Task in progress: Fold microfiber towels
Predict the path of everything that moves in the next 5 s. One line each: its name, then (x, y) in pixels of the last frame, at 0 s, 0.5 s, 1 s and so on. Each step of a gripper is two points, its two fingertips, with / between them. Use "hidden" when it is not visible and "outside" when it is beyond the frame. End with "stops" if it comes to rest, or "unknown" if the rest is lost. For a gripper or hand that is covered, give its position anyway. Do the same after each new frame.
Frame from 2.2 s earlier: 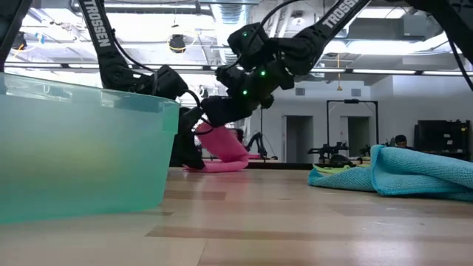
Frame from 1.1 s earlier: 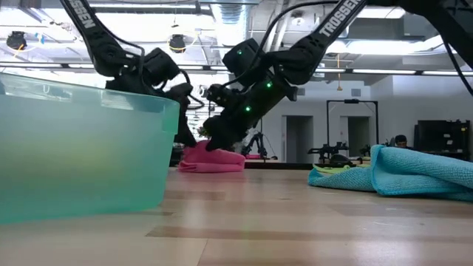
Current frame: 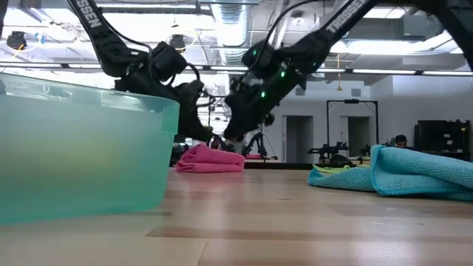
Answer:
pink microfiber towel: (209, 160) (210, 161) (211, 162) (209, 163) (208, 163) (208, 163) (209, 163) (209, 160) (192, 92) (124, 39) (56, 87)
robot's left gripper: (210, 140)/(210, 140) (198, 155)/(198, 155) (205, 114)/(205, 114) (198, 167)/(198, 167) (195, 138)/(195, 137) (192, 138)/(202, 131) (193, 175)/(206, 172) (201, 175)/(201, 174) (203, 102)/(203, 102) outside outside
robot's right gripper: (223, 137)/(229, 137) (226, 157)/(231, 157) (244, 128)/(253, 131) (251, 103)/(262, 110) (273, 77)/(282, 84) (299, 63)/(307, 71) (306, 66)/(314, 74) (312, 61)/(320, 69) (333, 34)/(339, 44) (347, 24)/(353, 35) (353, 28)/(358, 39)

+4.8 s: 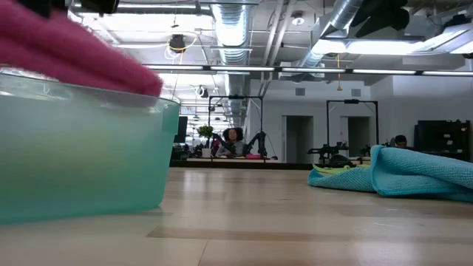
pink microfiber towel: (63, 58) (47, 130) (41, 166) (41, 172) stops
green microfiber towel: (355, 171) (355, 171) (355, 171) (355, 171) (355, 171) (355, 171) (355, 172) (354, 172) (329, 166) (300, 161) (290, 161)
robot's left gripper: (36, 43)/(36, 42) outside outside (17, 62)/(24, 30) (225, 93)/(239, 75) (310, 138)/(330, 125) (346, 172)/(370, 160) (371, 178)/(381, 172) (317, 151)/(318, 151) (239, 134)/(239, 134) (237, 134)/(237, 134)
robot's right gripper: (351, 27)/(356, 38) (358, 28)/(363, 39) (366, 17)/(370, 29) (379, 28)/(384, 38) (382, 43)/(389, 50) (382, 43)/(390, 49) (388, 39)/(396, 47) (397, 29)/(405, 38) (383, 25)/(390, 35) (340, 65)/(338, 69) (327, 134)/(322, 128)

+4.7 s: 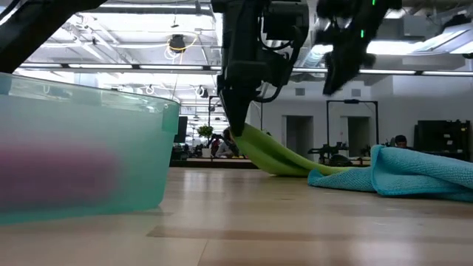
green microfiber towel: (290, 160) (290, 161) (290, 161) (290, 161) (290, 154) (285, 112) (255, 100) (252, 88) (246, 102) (248, 117) (253, 132)
robot's left gripper: (237, 134)/(237, 134) (238, 134)/(238, 134) (242, 134)/(242, 134) (246, 134)/(246, 134) (241, 124)/(241, 124) (221, 42)/(221, 42) (196, 30)/(196, 30) (199, 35)/(199, 35) (199, 45)/(199, 45) (190, 80)/(190, 80) (169, 95)/(169, 95)
robot's right gripper: (328, 96)/(324, 95) (323, 143)/(317, 136) (320, 173)/(314, 165) (313, 166)/(312, 163) (317, 147)/(317, 147) (309, 26)/(309, 26) (300, 27)/(300, 27) (296, 33)/(296, 33) (298, 50)/(298, 50) (314, 82)/(314, 82) (336, 88)/(336, 88)

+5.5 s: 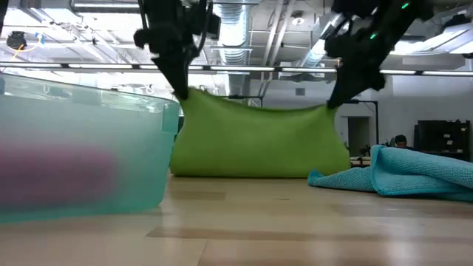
green microfiber towel: (259, 143) (250, 154) (249, 157) (248, 159) (248, 161) (248, 162) (248, 164) (250, 168) stops
robot's left gripper: (185, 98)/(185, 98) (173, 130)/(173, 130) (187, 131)/(187, 131) (186, 134)/(186, 134) (186, 146)/(186, 146) (177, 147)/(177, 147) (179, 149)/(179, 149) (185, 148)/(185, 148) (186, 148)/(188, 149) (220, 122)/(221, 122) (240, 149)/(240, 149)
robot's right gripper: (330, 108)/(330, 108) (309, 135)/(309, 135) (308, 141)/(308, 141) (304, 153)/(304, 153) (304, 152)/(304, 152) (299, 151)/(299, 151) (301, 159)/(301, 158) (300, 161)/(302, 161) (300, 159)/(306, 158) (297, 119)/(303, 120) (290, 153)/(294, 155)

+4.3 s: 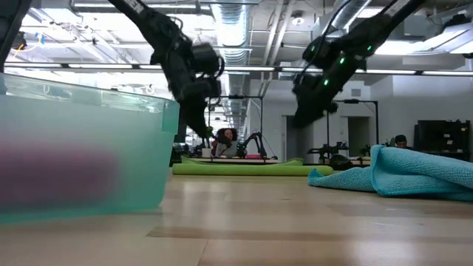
green microfiber towel: (251, 169) (251, 169) (251, 169) (251, 169) (252, 169) (253, 169) (256, 169) (256, 169) (256, 169) (256, 169) (259, 163)
robot's left gripper: (205, 138)/(206, 137) (241, 130)/(241, 130) (232, 165)/(232, 165) (236, 104)/(236, 104) (198, 143)/(197, 141) (184, 162)/(184, 161) (180, 160)/(180, 160) (193, 160)/(190, 164) (188, 174)/(186, 180) (184, 178)/(183, 180) (194, 159)/(194, 159)
robot's right gripper: (292, 128)/(298, 129) (291, 133)/(296, 136) (290, 156)/(293, 157) (287, 111)/(288, 112) (316, 139)/(316, 139) (325, 179)/(325, 178) (319, 149)/(320, 149) (321, 159)/(319, 157) (326, 180)/(322, 177) (326, 181)/(325, 180) (333, 155)/(333, 155)

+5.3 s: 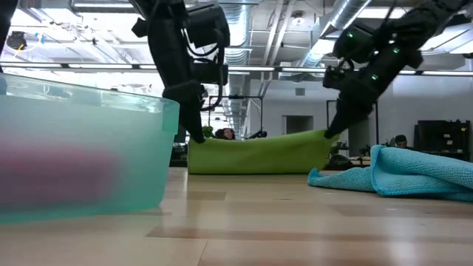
green microfiber towel: (261, 156) (259, 160) (257, 165) (256, 165) (256, 165) (258, 165) (266, 167) (268, 167) (269, 167) (273, 168) (277, 170)
robot's left gripper: (201, 141)/(201, 141) (202, 143)/(202, 143) (203, 155)/(203, 155) (201, 154)/(202, 155) (197, 152)/(201, 154) (228, 115)/(232, 113) (231, 153)/(231, 153) (236, 151)/(237, 151) (237, 171)/(237, 171) (242, 175)/(243, 175) (272, 140)/(273, 140)
robot's right gripper: (327, 138)/(327, 138) (316, 156)/(316, 156) (309, 162)/(310, 162) (309, 163)/(311, 163) (313, 162)/(318, 162) (297, 144)/(301, 147) (309, 168)/(313, 169) (300, 135)/(304, 137) (306, 166)/(310, 166) (329, 177)/(333, 177) (324, 144)/(328, 147)

